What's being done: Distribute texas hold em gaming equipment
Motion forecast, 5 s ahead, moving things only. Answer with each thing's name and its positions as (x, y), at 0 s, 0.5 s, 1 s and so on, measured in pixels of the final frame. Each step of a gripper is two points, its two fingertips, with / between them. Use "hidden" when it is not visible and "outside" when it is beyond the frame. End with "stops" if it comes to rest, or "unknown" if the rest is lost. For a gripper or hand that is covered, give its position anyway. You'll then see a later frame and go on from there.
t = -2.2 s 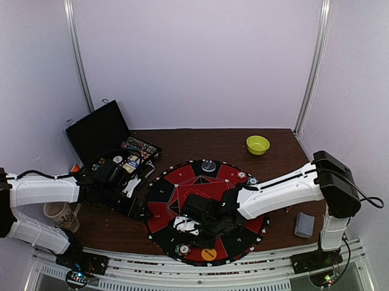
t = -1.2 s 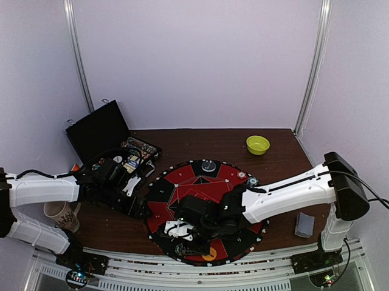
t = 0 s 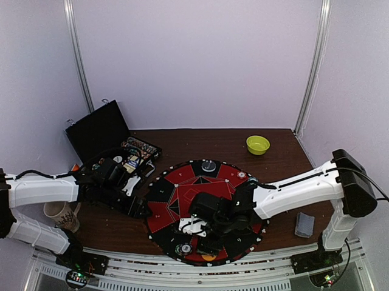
left gripper: (150, 217)/(153, 213) (150, 217)/(153, 213) (150, 216)/(153, 212) (151, 208)/(154, 203) (155, 184)/(158, 177) (158, 160)/(162, 151) (156, 155)/(160, 147) (153, 155)/(156, 147) (149, 155)/(153, 146) (146, 154)/(150, 146) (143, 154)/(147, 145)
right gripper: (198, 252)/(205, 254) (192, 245)/(199, 248) (189, 246)/(196, 249) (202, 239)/(212, 242) (242, 222)/(260, 224) (282, 205)/(309, 206) (293, 213)/(322, 214) (292, 217)/(320, 219) (292, 219)/(319, 222) (295, 217)/(322, 223) (293, 219)/(318, 227)

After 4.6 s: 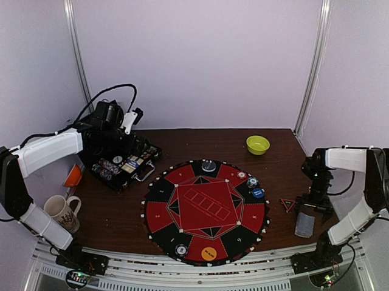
deck of blue-backed cards: (305, 225) (305, 225) (304, 225) (303, 225) (302, 225) (301, 224) (299, 224) (303, 211) (292, 188) (249, 218) (237, 229)
left gripper: (145, 154)/(149, 145) (142, 153)/(147, 145) (141, 153)/(145, 144) (141, 153)/(145, 144) (140, 153)/(145, 144) (140, 153)/(145, 144) (140, 152)/(144, 144) (139, 152)/(143, 144) stops
right gripper: (296, 216)/(323, 223) (291, 220)/(316, 228) (291, 219)/(313, 230) (291, 221)/(312, 231) (291, 222)/(311, 231) (290, 221)/(309, 231) (291, 220)/(307, 231) (295, 207)/(311, 215) (283, 187)/(300, 190) (242, 221)/(253, 217) (231, 234)/(241, 227)

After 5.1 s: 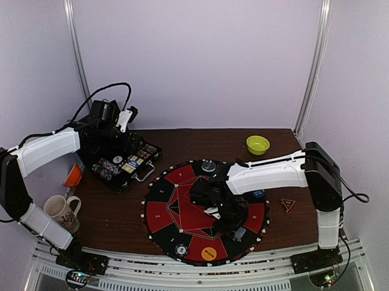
deck of blue-backed cards: (237, 230) (240, 237) (241, 243) (234, 237) (233, 238) (232, 239) (231, 238) (227, 232) (209, 213) (193, 196) (191, 195)
left gripper: (137, 152)/(141, 143) (137, 152)/(141, 143) (137, 152)/(141, 143) (136, 152)/(140, 144) (145, 152)/(150, 143) (152, 150)/(158, 141) (155, 148)/(161, 139) (162, 149)/(166, 142) (171, 159)/(173, 156) (180, 172)/(181, 169) (185, 184)/(185, 180)
right gripper: (232, 235)/(241, 228) (234, 244)/(244, 235) (235, 250)/(244, 239) (233, 246)/(230, 232) (233, 248)/(229, 234) (233, 248)/(229, 235) (233, 247)/(228, 234) (228, 240)/(224, 228) (210, 219)/(208, 209) (194, 202)/(193, 192) (192, 201)/(191, 191)

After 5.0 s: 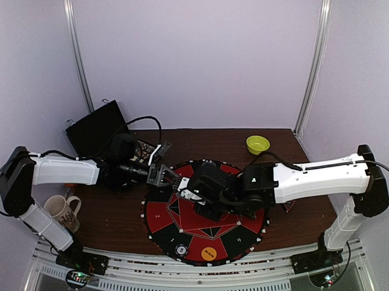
deck of blue-backed cards: (191, 195) (190, 195) (191, 195) (191, 192) (195, 187) (197, 181) (197, 180) (196, 184) (199, 187) stops
left gripper: (185, 184)/(185, 180) (187, 187)/(188, 184) (190, 190)/(191, 186) (191, 190)/(192, 187) (193, 185)/(194, 182) (193, 180)/(194, 176) (193, 178)/(194, 175) (194, 182)/(195, 179) (196, 186)/(198, 183) stops
right gripper: (192, 201)/(191, 191) (191, 201)/(191, 191) (193, 201)/(193, 191) (194, 201)/(196, 188) (206, 192)/(206, 183) (208, 185)/(206, 181) (202, 186)/(201, 182) (202, 188)/(201, 185) (202, 191)/(201, 188) (202, 197)/(200, 187) (201, 199)/(199, 186)

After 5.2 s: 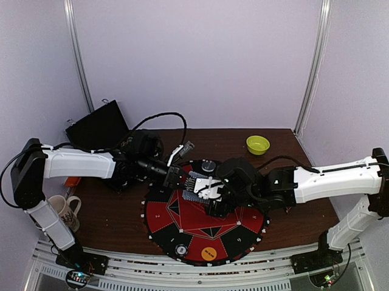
deck of blue-backed cards: (199, 188) (198, 187) (198, 186) (198, 186) (197, 185) (196, 184) (195, 183) (194, 182) stops
left gripper: (198, 187)/(199, 184) (196, 187)/(198, 183) (196, 187)/(197, 183) (191, 189)/(195, 181) (185, 189)/(192, 178) (180, 187)/(189, 175) (178, 185)/(186, 174) (175, 182)/(183, 172) (168, 167)/(173, 162) (180, 175)/(182, 171) (181, 178)/(182, 174)
right gripper: (200, 199)/(198, 186) (198, 194)/(197, 185) (197, 191)/(196, 184) (196, 189)/(196, 184) (196, 189)/(196, 184) (196, 188)/(195, 183) (195, 187)/(194, 182) (194, 185)/(194, 180) stops

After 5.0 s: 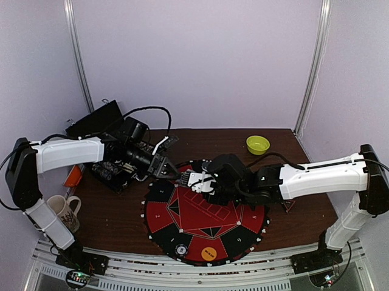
deck of blue-backed cards: (192, 180) (193, 180) (193, 179) (194, 175) (194, 174) (194, 175) (194, 175) (199, 174) (206, 171) (211, 169) (216, 168)
blue-backed playing card: hidden hidden hidden (194, 172) (194, 172) (193, 172) (193, 172) (183, 166) (165, 175) (161, 203) (186, 207)
left gripper: (181, 178)/(182, 175) (181, 178)/(182, 175) (180, 175)/(182, 172) (179, 170)/(180, 168) (179, 168)/(180, 166) (180, 168)/(181, 166) (182, 168)/(183, 166) (173, 163)/(174, 160) (155, 172)/(156, 170) (153, 198)/(154, 196) (179, 198)/(181, 195)
right gripper: (193, 184)/(192, 179) (193, 184)/(193, 179) (194, 182)/(193, 177) (195, 179)/(194, 175) (195, 179)/(195, 174) (195, 179)/(195, 174) (196, 179)/(195, 174) (200, 178)/(199, 173) (207, 175)/(206, 170) (212, 173)/(212, 168) (218, 172)/(218, 166)

